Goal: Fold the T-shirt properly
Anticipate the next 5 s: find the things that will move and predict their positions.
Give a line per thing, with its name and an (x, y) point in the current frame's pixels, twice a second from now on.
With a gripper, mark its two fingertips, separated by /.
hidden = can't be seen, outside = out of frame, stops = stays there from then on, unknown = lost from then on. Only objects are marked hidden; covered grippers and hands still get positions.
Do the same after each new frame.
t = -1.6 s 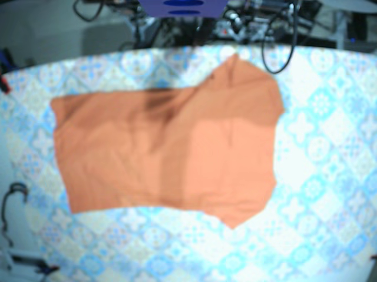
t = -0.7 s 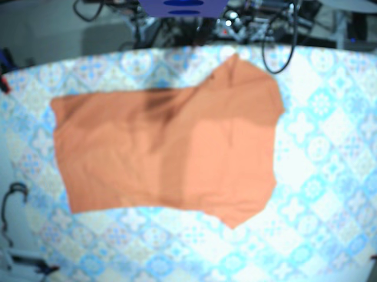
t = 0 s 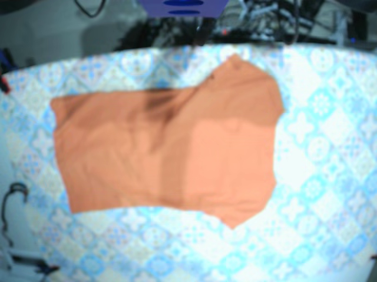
robot's left gripper: outside outside (324, 22)/(320, 17) (337, 68)/(335, 63) (296, 77)/(296, 70) (277, 76)/(278, 62) (279, 75)/(279, 60) (279, 75)/(279, 60) (283, 78)/(283, 63) stops
robot's right gripper: outside outside (65, 25)/(65, 25) (64, 78)/(64, 78) (62, 100)/(58, 104) (61, 93)/(58, 98) (65, 86)/(61, 91) (71, 85)/(63, 95) (73, 91)/(66, 101) (70, 92)/(64, 101) (66, 95)/(65, 96)

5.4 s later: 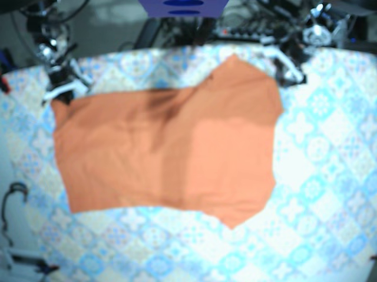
orange T-shirt: (175, 146) (175, 146) (174, 146) (174, 146) (171, 136) (170, 124) (172, 116) (172, 116) (170, 131) (174, 135) (175, 138)
robot's left gripper: (289, 87)/(287, 72) (279, 93)/(279, 79) (268, 90)/(269, 75) (269, 81)/(269, 80) (281, 78)/(281, 77) (289, 70)/(289, 69) (288, 53)/(288, 53) (293, 60)/(293, 59) (294, 89)/(294, 88) (297, 103)/(297, 102) (294, 123)/(293, 123)
robot's right gripper: (66, 95)/(65, 96) (66, 95)/(65, 96) (66, 95)/(65, 96) (65, 95)/(65, 96) (56, 86)/(56, 86) (53, 72)/(53, 73) (52, 65)/(52, 66) (46, 73)/(46, 73) (46, 94)/(46, 94) (61, 109)/(61, 110) (62, 117)/(62, 118)

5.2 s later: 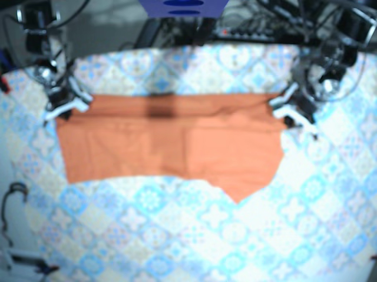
robot's left gripper: (292, 129)/(292, 128) (292, 135)/(291, 135) (292, 135)/(291, 134) (295, 139)/(291, 129) (306, 141)/(301, 131) (314, 136)/(308, 127) (314, 124)/(309, 114) (308, 114)/(303, 104) (307, 104)/(302, 94) stops
robot's right gripper: (63, 117)/(63, 117) (63, 119)/(63, 120) (64, 119)/(63, 120) (65, 117)/(61, 124) (59, 114)/(54, 123) (53, 117)/(47, 125) (54, 101)/(49, 109) (50, 87)/(44, 95) (59, 83)/(53, 91) (64, 87)/(58, 95) (62, 89)/(61, 89)

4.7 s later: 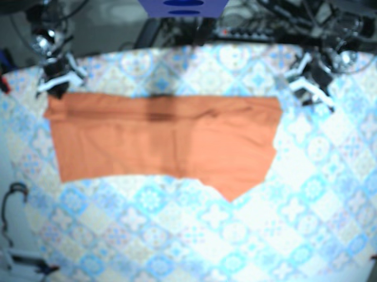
orange T-shirt: (168, 139) (168, 139) (168, 139) (168, 139) (168, 139) (168, 139) (169, 137) (170, 129) (172, 119) (174, 110) (174, 106)
robot's left gripper: (307, 105)/(302, 94) (305, 107)/(300, 97) (280, 98)/(276, 87) (279, 102)/(277, 92) (274, 108)/(271, 97) (274, 109)/(272, 101) (273, 101)/(273, 101) (275, 93)/(275, 93) (282, 71)/(282, 70) (283, 59)/(283, 58) (286, 55)/(286, 55)
robot's right gripper: (64, 88)/(59, 94) (61, 89)/(61, 90) (61, 89)/(61, 89) (61, 90)/(61, 90) (61, 90)/(61, 90) (61, 90)/(61, 90) (61, 89)/(61, 89) (60, 87)/(60, 87) (59, 77)/(59, 77) (60, 70)/(59, 70) (60, 64)/(60, 64)

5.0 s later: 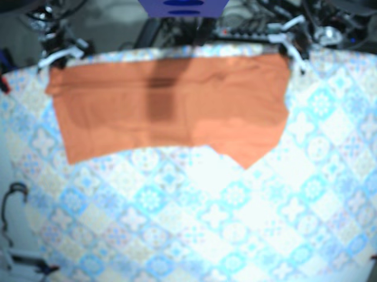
robot's left gripper: (286, 55)/(286, 55) (283, 49)/(283, 48) (283, 49)/(283, 48) (283, 49)/(283, 49) (286, 57)/(286, 57) (320, 121)/(318, 119) (326, 179)/(320, 175) (294, 190)/(290, 191) (268, 169)/(262, 174) (266, 152)/(259, 157) (240, 155)/(233, 158)
robot's right gripper: (60, 64)/(60, 64) (60, 61)/(60, 61) (61, 61)/(60, 61) (61, 58)/(58, 62) (43, 47)/(39, 52) outside (1, 163)/outside (29, 166)/(24, 164) (39, 159)/(35, 157) (49, 152)/(45, 150) (48, 152)/(44, 151)

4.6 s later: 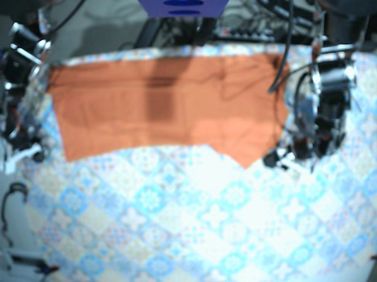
robot's left gripper: (265, 152)/(258, 157) (240, 155)/(232, 158) (238, 152)/(238, 152) (246, 153)/(246, 153) (251, 153)/(251, 153) (251, 153)/(251, 153) (251, 153)/(251, 153) (252, 153)/(252, 153) (254, 153)/(253, 153) stops
robot's right gripper: (49, 154)/(46, 153) (49, 146)/(45, 145) (49, 148)/(45, 146) (63, 148)/(53, 146) (76, 153)/(67, 148) (77, 156)/(67, 152) (84, 156)/(74, 151) (92, 152)/(82, 148) (84, 157)/(74, 152) (76, 157)/(66, 152) (81, 153)/(72, 148)

